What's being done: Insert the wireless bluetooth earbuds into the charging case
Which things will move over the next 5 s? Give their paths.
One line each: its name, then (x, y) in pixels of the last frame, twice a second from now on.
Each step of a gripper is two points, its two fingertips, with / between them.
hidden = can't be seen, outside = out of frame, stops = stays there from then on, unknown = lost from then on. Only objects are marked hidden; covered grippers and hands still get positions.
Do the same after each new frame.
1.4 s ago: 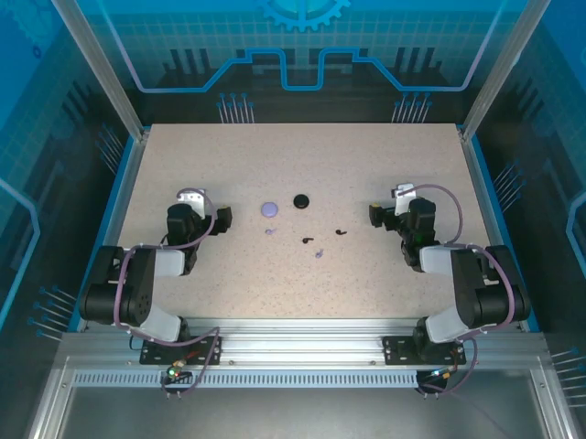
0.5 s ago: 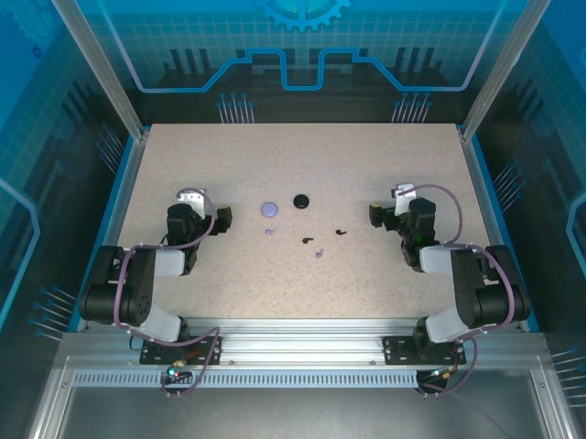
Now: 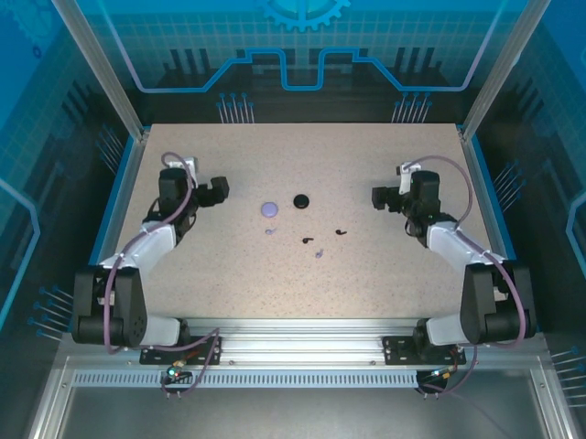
robot's left gripper: (192, 187)/(221, 182) (247, 208)/(267, 202) (285, 222)/(295, 218) (296, 212)/(304, 207) (298, 213)/(306, 208) (292, 210)/(299, 205) (295, 207)/(301, 203) (294, 209)/(302, 204) (287, 193)/(297, 187) (291, 201)/(302, 195) (295, 203)/(305, 197)
robot's right gripper: (379, 190)/(410, 188) (342, 193)/(366, 188) (316, 190)/(327, 189) (302, 185)/(311, 185) (299, 191)/(306, 192) (301, 197)/(307, 197) (307, 204)/(313, 205) (312, 200)/(320, 201) (316, 208)/(323, 211) (313, 204)/(319, 206) (311, 207)/(316, 209)

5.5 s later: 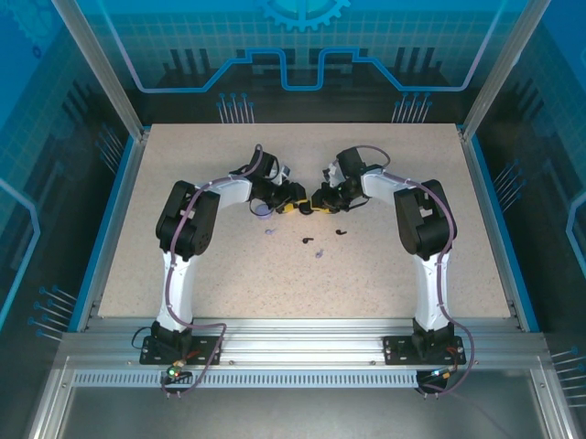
black charging case: (306, 208) (305, 207) (304, 203) (300, 185) (301, 178) (310, 184) (313, 186) (314, 186) (315, 184) (319, 180) (320, 182)
robot's left gripper: (297, 207)/(306, 201) (300, 208)/(308, 202) (304, 209)/(308, 206) (298, 179)/(302, 178) (301, 177)/(303, 178) (314, 186)/(315, 189) (315, 188)/(317, 191) (316, 187)/(317, 190) (315, 181)/(318, 187) stops
robot's right gripper: (312, 208)/(316, 209) (311, 207)/(315, 208) (313, 210)/(318, 212) (330, 183)/(340, 183) (332, 188)/(336, 184) (328, 186)/(328, 180) (322, 193)/(322, 188) (320, 192)/(320, 189) (322, 188)/(322, 186) stops

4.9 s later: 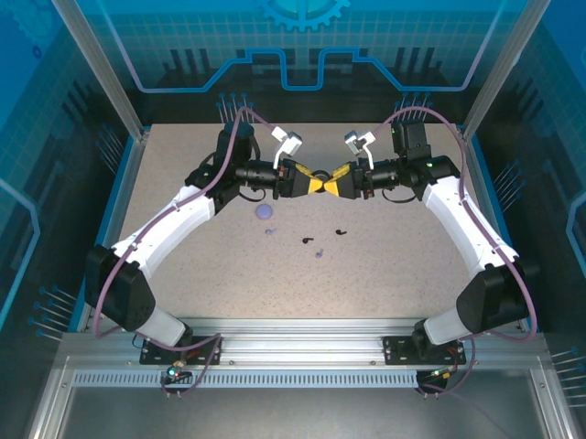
black charging case: (320, 181) (320, 184) (321, 180) (321, 175) (322, 174) (323, 176) (318, 190) (320, 191) (320, 195) stops
robot's left gripper: (319, 181)/(320, 184) (319, 185)/(321, 187) (318, 180)/(321, 186) (316, 174)/(318, 180) (321, 176)/(322, 180) (321, 178)/(322, 180) (316, 192)/(317, 196) (318, 192)/(318, 197) (320, 196)/(320, 201) (318, 198)/(318, 203) (318, 202)/(318, 208)
robot's right gripper: (326, 187)/(327, 183) (324, 189)/(324, 184) (325, 185)/(325, 182) (328, 177)/(328, 174) (328, 176)/(328, 174) (329, 178)/(330, 174) (338, 186)/(347, 170) (328, 204)/(333, 187) (322, 200)/(328, 184) (322, 197)/(329, 182) (325, 191)/(333, 176)

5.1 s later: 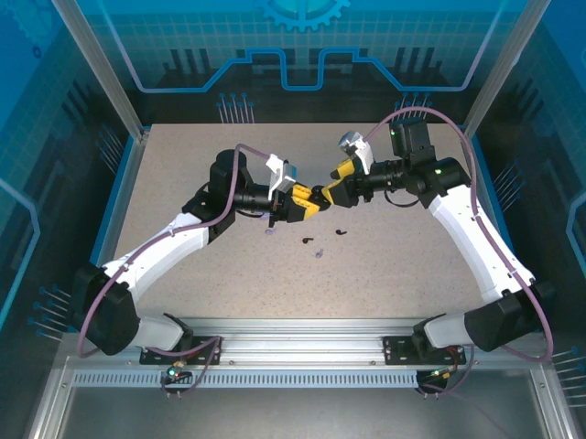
black charging case: (319, 198) (321, 199) (318, 202) (311, 207) (304, 212) (299, 216) stops
robot's left gripper: (318, 202)/(318, 208) (320, 203)/(320, 208) (315, 206)/(316, 210) (303, 218)/(304, 221) (298, 219)/(299, 223) stops
robot's right gripper: (325, 191)/(333, 176) (329, 186)/(338, 168) (343, 187)/(360, 176) (347, 218)/(365, 212) (337, 231)/(349, 224) (342, 225)/(345, 224) (343, 229)/(347, 228) (345, 233)/(349, 231) (340, 238)/(345, 237) (337, 232)/(347, 227) (329, 232)/(339, 227)

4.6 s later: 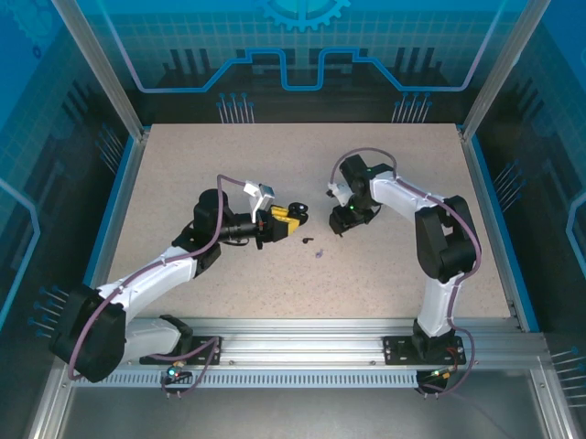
black charging case: (298, 214) (297, 214) (297, 213) (297, 213) (296, 213) (296, 213) (295, 212) (300, 211) (311, 207) (317, 202) (317, 201)
black earbud: (340, 233) (340, 233) (340, 233) (340, 233) (340, 233) hidden hidden hidden hidden (318, 195) (318, 195)
robot's left gripper: (295, 218)/(297, 222) (295, 217)/(297, 222) (295, 217)/(297, 221) (295, 217)/(297, 221) (295, 217)/(297, 221) (294, 216)/(296, 220) (293, 215)/(296, 218) (297, 217)/(300, 219) (310, 210)/(312, 213) (318, 205)/(320, 209) (320, 205)/(322, 209)
robot's right gripper: (336, 231)/(347, 226) (329, 232)/(339, 227) (333, 234)/(341, 230) (335, 235)/(341, 231) (335, 234)/(341, 231) (337, 231)/(341, 229) (342, 217)/(345, 216) (337, 195)/(339, 194) (324, 188)/(327, 186) (321, 191)/(324, 188) (321, 191)/(324, 188)

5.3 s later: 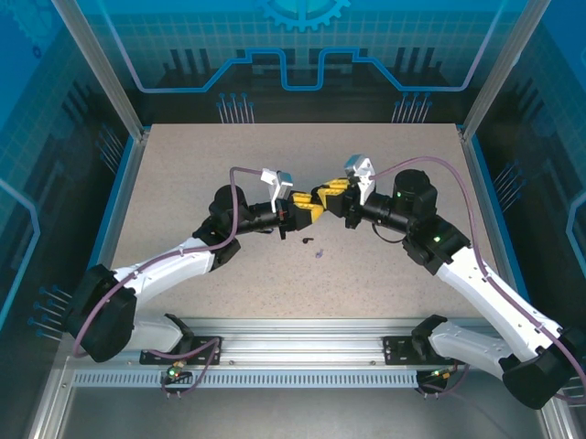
black earbud: (318, 195) (318, 196) hidden hidden hidden hidden hidden (327, 202) stops
robot's right gripper: (322, 191)/(324, 188) (321, 193)/(323, 190) (322, 192)/(324, 189) (320, 197)/(323, 193) (316, 201)/(325, 189) (315, 198)/(328, 182) (328, 193)/(345, 178) (342, 195)/(353, 188) (335, 201)/(344, 194) (328, 205)/(337, 198) (326, 204)/(336, 197)

